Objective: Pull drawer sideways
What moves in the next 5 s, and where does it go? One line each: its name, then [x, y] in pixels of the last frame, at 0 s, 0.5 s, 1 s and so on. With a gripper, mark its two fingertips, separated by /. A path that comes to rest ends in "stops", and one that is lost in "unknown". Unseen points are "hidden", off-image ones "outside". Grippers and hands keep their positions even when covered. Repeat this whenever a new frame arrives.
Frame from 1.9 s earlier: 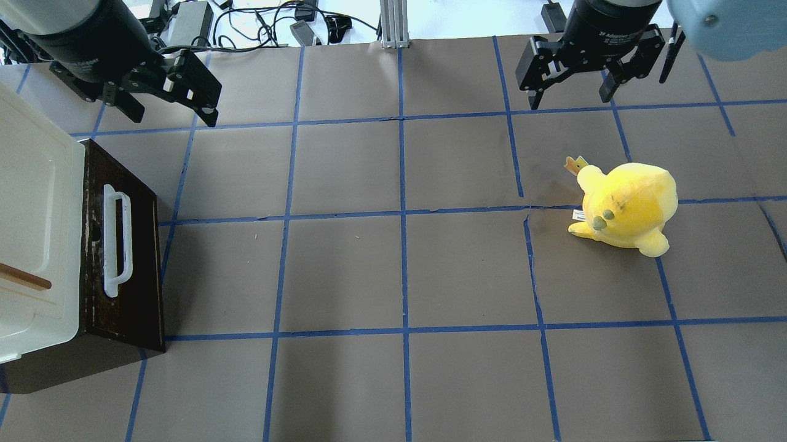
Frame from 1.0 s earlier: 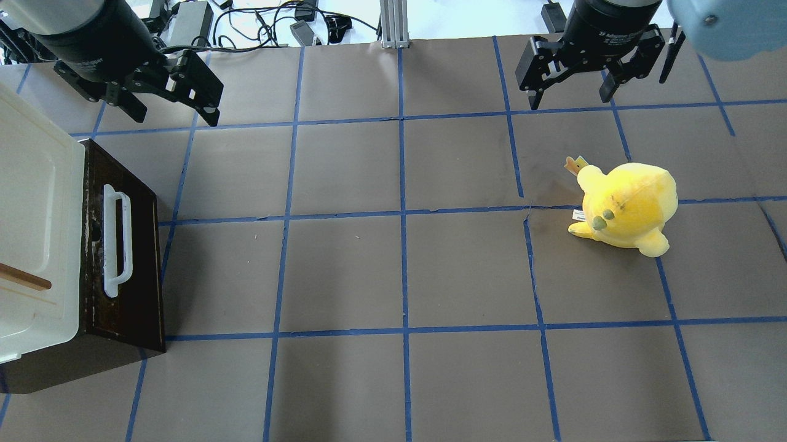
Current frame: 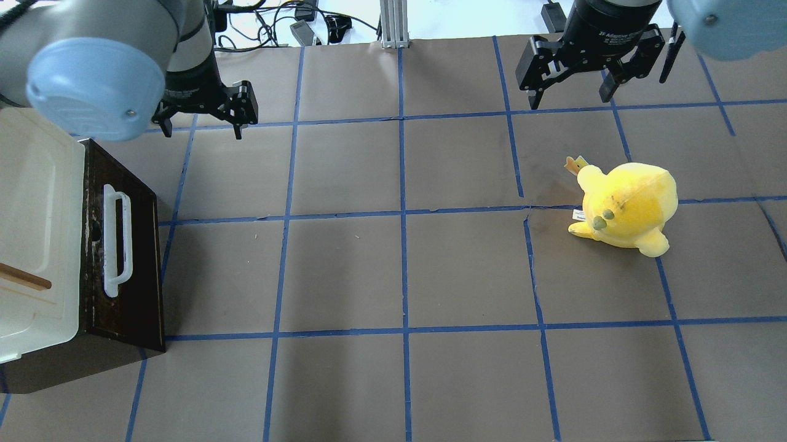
robot's left gripper: [174, 134]/[237, 135] [167, 189]/[223, 186] [143, 218]/[197, 221] [115, 214]/[165, 231] [111, 207]/[157, 230] [111, 210]/[155, 234] [101, 215]/[145, 240] [101, 219]/[143, 242] [105, 224]/[135, 241] stops

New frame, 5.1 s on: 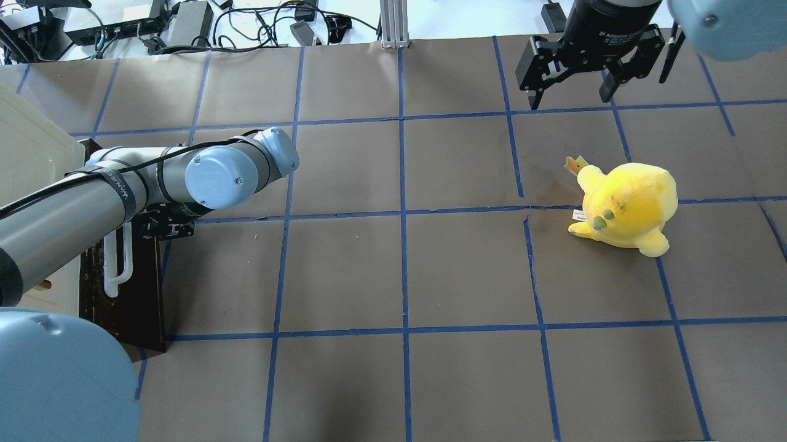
dark wooden drawer with white handle: [76, 242] [76, 242] [77, 241] [77, 240] [80, 239] [82, 239] [96, 238] [106, 238] [118, 237] [126, 237] [129, 236]
robot's left gripper: [108, 228]/[129, 239] [112, 230]/[125, 236] [113, 229]/[124, 235] [115, 227]/[125, 232] [117, 226]/[127, 231] [125, 224]/[135, 230] [137, 222]/[146, 227] [149, 219]/[158, 224] [159, 218]/[168, 223] [168, 216]/[177, 221] [171, 215]/[181, 220]

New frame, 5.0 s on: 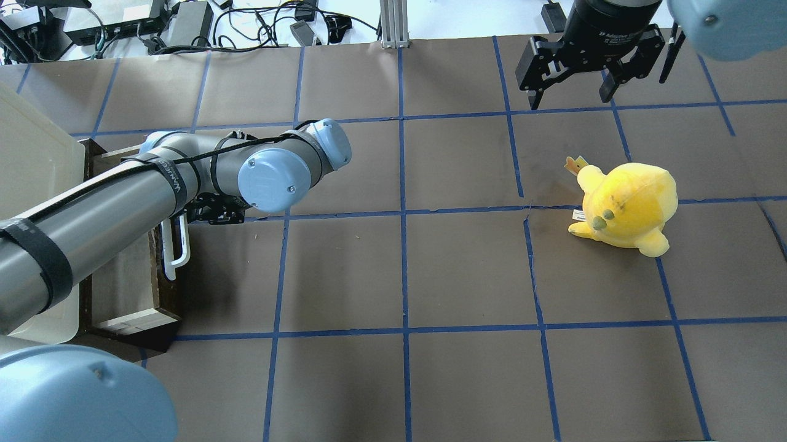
robot's left gripper: [171, 215]/[181, 221] [176, 213]/[185, 218] [178, 213]/[188, 218] [180, 212]/[189, 217] [180, 211]/[192, 217] [190, 191]/[234, 210] [214, 172]/[269, 187] [210, 149]/[271, 165] [179, 138]/[241, 146] [151, 136]/[212, 135] [155, 139]/[219, 135]

